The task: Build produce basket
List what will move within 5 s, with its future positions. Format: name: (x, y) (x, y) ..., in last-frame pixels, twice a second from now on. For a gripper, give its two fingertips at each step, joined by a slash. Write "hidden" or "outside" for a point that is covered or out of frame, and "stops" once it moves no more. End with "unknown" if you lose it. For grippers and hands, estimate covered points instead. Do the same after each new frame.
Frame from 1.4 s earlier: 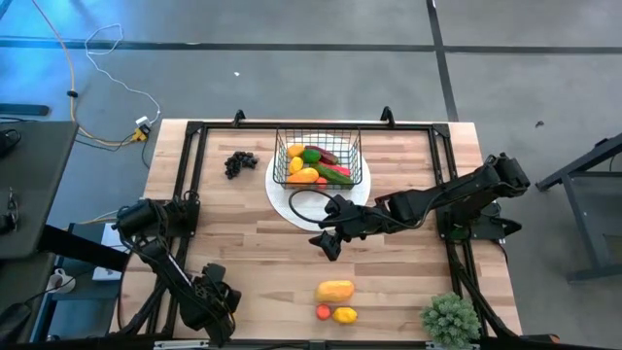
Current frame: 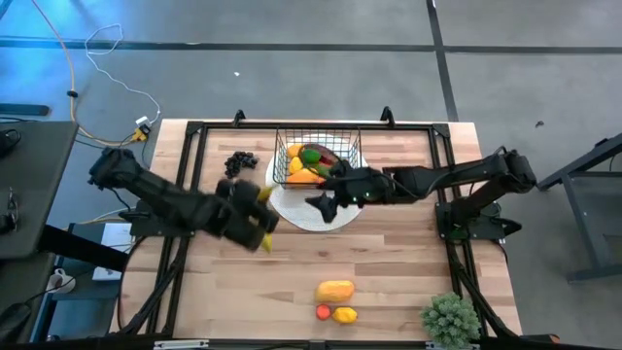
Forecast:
yellow banana: (259, 218) (275, 164) (282, 139) (291, 147) (294, 154) stops
robot's left gripper: (262, 192)/(268, 195) (271, 136)/(277, 141) (278, 110)/(285, 114) (289, 123)/(294, 126) (291, 132)/(297, 136) (287, 130)/(298, 136) (275, 121)/(285, 128) (258, 116)/(268, 124) (264, 125)/(273, 133) (264, 141)/(273, 149) (267, 157)/(274, 166)
robot's right gripper: (306, 199)/(316, 187) (307, 164)/(319, 156) (310, 146)/(322, 140) (319, 124)/(333, 118) (329, 114)/(341, 108) (337, 109)/(347, 103) (329, 135)/(337, 128) (326, 190)/(333, 179) (339, 239)/(344, 223) (349, 264)/(350, 245) (347, 266)/(350, 247)

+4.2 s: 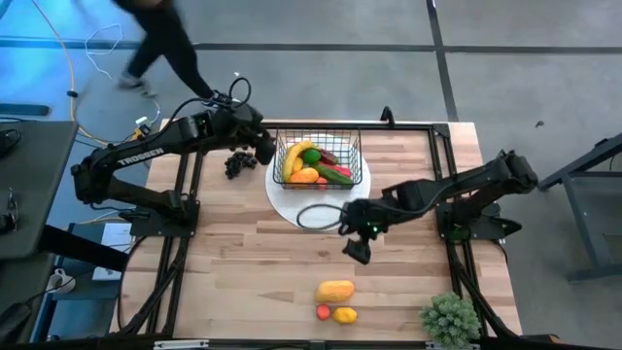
orange-yellow mango: (334, 291) (334, 291) (334, 291) (334, 291) (334, 290) (332, 288) (330, 262) (331, 200) (337, 150) (341, 146) (344, 153)
robot's left gripper: (266, 131)/(274, 138) (264, 149)/(272, 157) (267, 158)/(274, 168) (266, 156)/(274, 165) (266, 156)/(274, 165) (266, 157)/(274, 166) (258, 151)/(267, 160) (249, 141)/(258, 150) stops
robot's right gripper: (344, 252)/(347, 235) (350, 267)/(352, 248) (348, 269)/(348, 249) (343, 289)/(340, 268) (340, 299)/(338, 279) (339, 295)/(338, 279) (336, 275)/(337, 262) (330, 212)/(336, 201) (340, 154)/(350, 147) (338, 158)/(347, 152) (335, 160)/(348, 151)

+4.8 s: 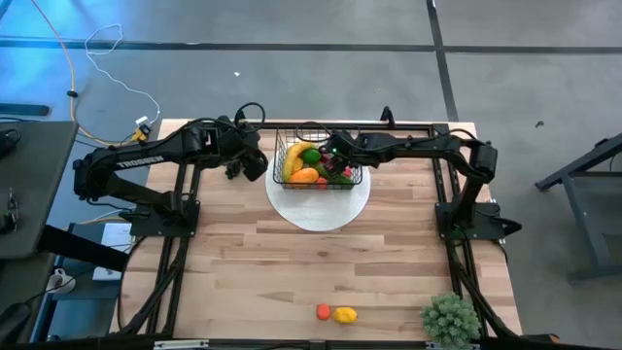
dark grape bunch: (239, 163) (239, 163) (239, 163) (239, 163) (239, 163) (239, 163) (237, 164) (235, 165) (237, 158) (251, 148) (274, 145)
robot's left gripper: (249, 138)/(258, 149) (249, 139)/(258, 150) (253, 148)/(260, 159) (238, 145)/(245, 155) (235, 140)/(240, 150) (236, 152)/(239, 162) (234, 157)/(238, 166) (235, 163)/(237, 167) (240, 158)/(240, 158) (253, 142)/(253, 142) (283, 140)/(283, 140)
robot's right gripper: (335, 162)/(347, 153) (333, 159)/(347, 150) (330, 157)/(344, 147) (329, 173)/(343, 163) (328, 176)/(343, 166) (328, 176)/(343, 166) (329, 176)/(343, 166) (330, 177)/(344, 166) (331, 174)/(347, 165) (332, 167)/(348, 159) (336, 159)/(351, 149)

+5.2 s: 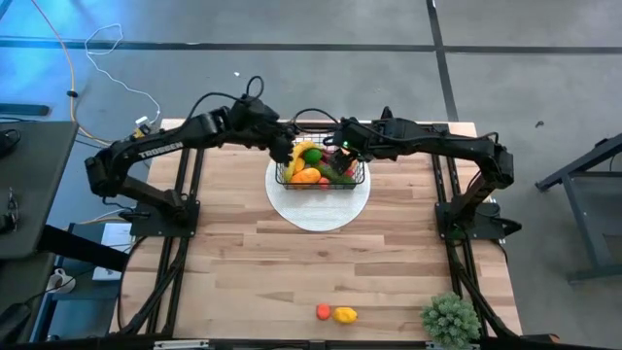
dark grape bunch: (284, 148) (294, 152) (304, 158) stops
robot's left gripper: (290, 141)/(290, 141) (292, 148)/(295, 150) (289, 144)/(296, 147) (276, 130)/(282, 135) (264, 148)/(270, 154) (263, 168)/(268, 175) (258, 172)/(263, 180) stops
robot's right gripper: (338, 156)/(353, 145) (344, 153)/(358, 141) (354, 147)/(369, 134) (346, 180)/(359, 168) (347, 225)/(358, 211) (356, 281)/(360, 261) (349, 317)/(348, 295) (343, 323)/(342, 302) (347, 323)/(347, 308) (343, 290)/(343, 282) (326, 220)/(328, 212)

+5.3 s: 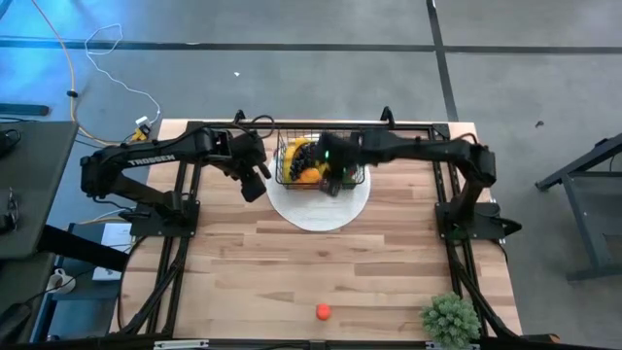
robot's left gripper: (255, 174)/(259, 182) (256, 176)/(260, 185) (255, 175)/(259, 185) (258, 182)/(263, 194) (291, 210)/(292, 225) (308, 233)/(308, 251) (320, 266)/(320, 283) (325, 290)/(322, 307) (327, 304)/(322, 320) (328, 305)/(322, 321) (329, 299)/(326, 309)
robot's right gripper: (326, 177)/(329, 171) (327, 144)/(331, 138) (324, 152)/(333, 143) (332, 143)/(343, 134) (338, 136)/(351, 129) (337, 138)/(350, 132) (339, 141)/(353, 135) stops

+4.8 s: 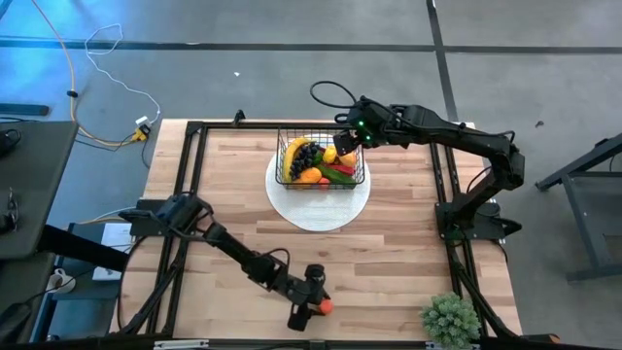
small red tomato: (325, 306) (327, 297) (335, 239) (333, 171) (327, 170) (329, 177) stops
robot's left gripper: (329, 301)/(325, 316) (329, 296)/(327, 303) (338, 240)/(337, 247) (335, 170)/(336, 177) (327, 169)/(327, 176) (326, 166)/(328, 179) (319, 159)/(320, 173) (285, 171)/(286, 185) (256, 180)/(257, 193) (248, 186)/(248, 198) (249, 189)/(250, 201)
robot's right gripper: (341, 140)/(356, 134) (342, 138)/(357, 132) (352, 122)/(368, 117) (358, 116)/(374, 112) (360, 115)/(376, 112) (361, 117)/(377, 114) (365, 119)/(381, 115) (363, 122)/(380, 115) (366, 118)/(383, 109) (375, 118)/(392, 109) (385, 115)/(402, 107)

